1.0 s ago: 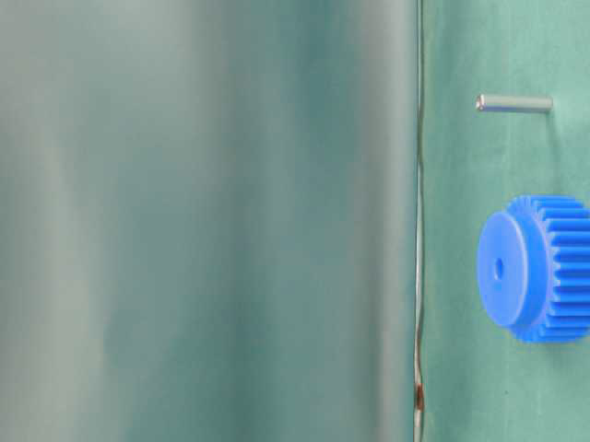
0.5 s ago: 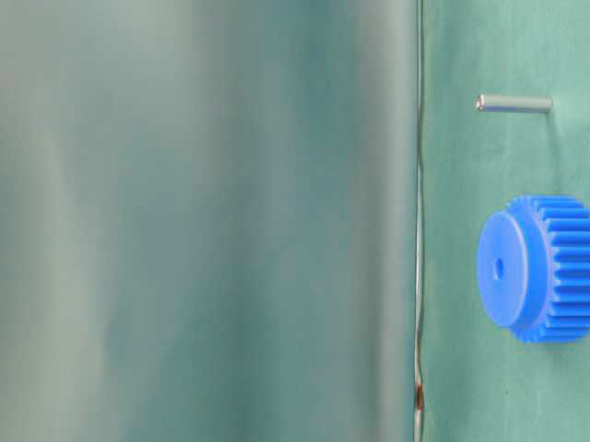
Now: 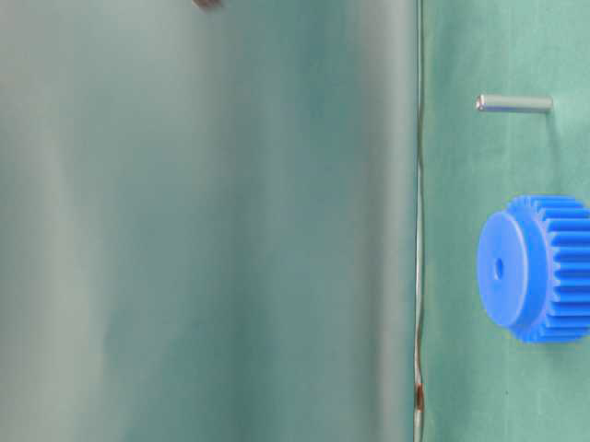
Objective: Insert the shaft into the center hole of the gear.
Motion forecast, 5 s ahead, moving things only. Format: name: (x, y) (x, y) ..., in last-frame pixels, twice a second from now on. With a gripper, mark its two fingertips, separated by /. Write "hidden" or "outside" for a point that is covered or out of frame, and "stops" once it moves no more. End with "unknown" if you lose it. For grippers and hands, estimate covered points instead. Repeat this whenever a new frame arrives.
metal shaft: (514, 104) (514, 104) (514, 104) (514, 104) (499, 107) (452, 112) (432, 146) (438, 223) (459, 273) (455, 274) (438, 274)
black robot gripper: outside (442, 93)/(405, 104) (460, 99)/(433, 106) (477, 104)/(462, 108) (469, 111)/(462, 111) (421, 116)/(413, 117) (399, 150)/(393, 152) (405, 227)/(398, 228) (427, 280)/(420, 279) (423, 281)/(417, 280) (407, 281)/(401, 280)

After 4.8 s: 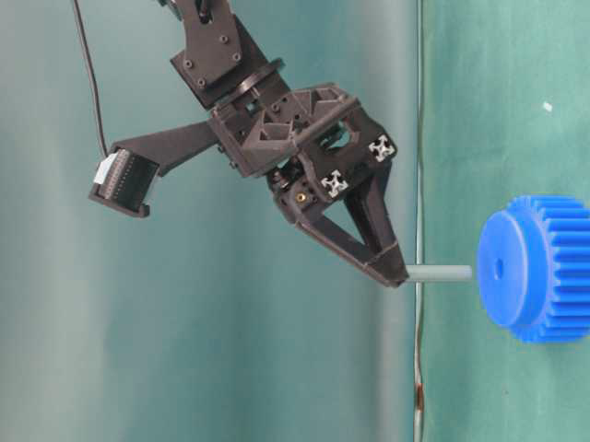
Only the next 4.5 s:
metal shaft: (433, 274) (444, 274) (455, 274) (466, 274) (469, 271) (480, 269) (502, 268) (520, 268) stops
black robot gripper: (403, 280)/(396, 279) (414, 282)/(407, 281) (425, 285)/(419, 283) (436, 287)/(430, 285) (438, 280)/(431, 279) (449, 276)/(442, 274) (471, 274)/(464, 273) (461, 260)/(451, 259) (383, 224)/(367, 224) (305, 189)/(283, 189)

